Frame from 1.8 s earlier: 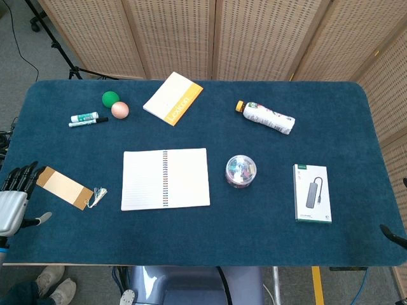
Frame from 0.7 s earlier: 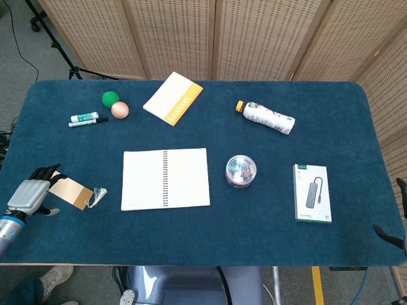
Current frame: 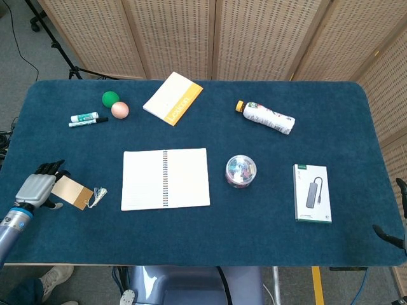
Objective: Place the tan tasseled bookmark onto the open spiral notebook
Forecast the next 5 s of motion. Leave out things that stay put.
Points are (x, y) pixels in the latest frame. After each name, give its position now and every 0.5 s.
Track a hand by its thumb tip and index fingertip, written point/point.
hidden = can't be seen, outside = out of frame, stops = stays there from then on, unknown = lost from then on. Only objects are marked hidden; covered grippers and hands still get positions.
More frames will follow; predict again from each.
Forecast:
tan tasseled bookmark: (67, 189) (67, 189) (66, 191) (66, 191) (74, 189) (119, 202) (163, 196) (176, 185) (180, 180) (181, 180) (183, 177)
left robot hand: (62, 205)/(70, 175) (63, 204)/(71, 176) (63, 203)/(71, 179) (62, 203)/(69, 180) (70, 200)/(78, 176) (111, 210)/(126, 188) (160, 200)/(175, 187) (176, 188)/(190, 180) (180, 182)/(194, 175) (182, 182)/(195, 174) (184, 179)/(197, 171)
right robot hand: (373, 225)/(397, 179) (371, 226)/(394, 179) (371, 226)/(393, 179) (371, 226)/(393, 180) (373, 226)/(396, 179) (378, 225)/(404, 178) (384, 221)/(406, 176) (389, 217)/(406, 175) stops

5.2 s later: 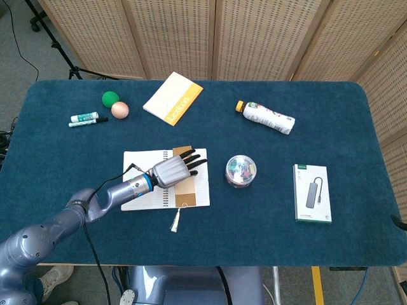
left robot hand: (184, 180)/(198, 172) (188, 180)/(202, 172) (188, 180)/(203, 172) (182, 182)/(207, 169) (182, 194)/(211, 176) (175, 210)/(201, 187) (177, 210)/(202, 189) (172, 210)/(196, 188) (171, 214)/(195, 192) (169, 215)/(193, 193) (166, 216)/(191, 195)

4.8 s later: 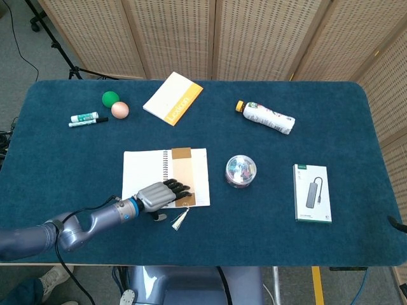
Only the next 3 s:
left robot hand: (167, 216)/(191, 194) (165, 216)/(191, 195) (164, 216)/(189, 194) (163, 218)/(189, 197) (161, 223)/(188, 203) stops

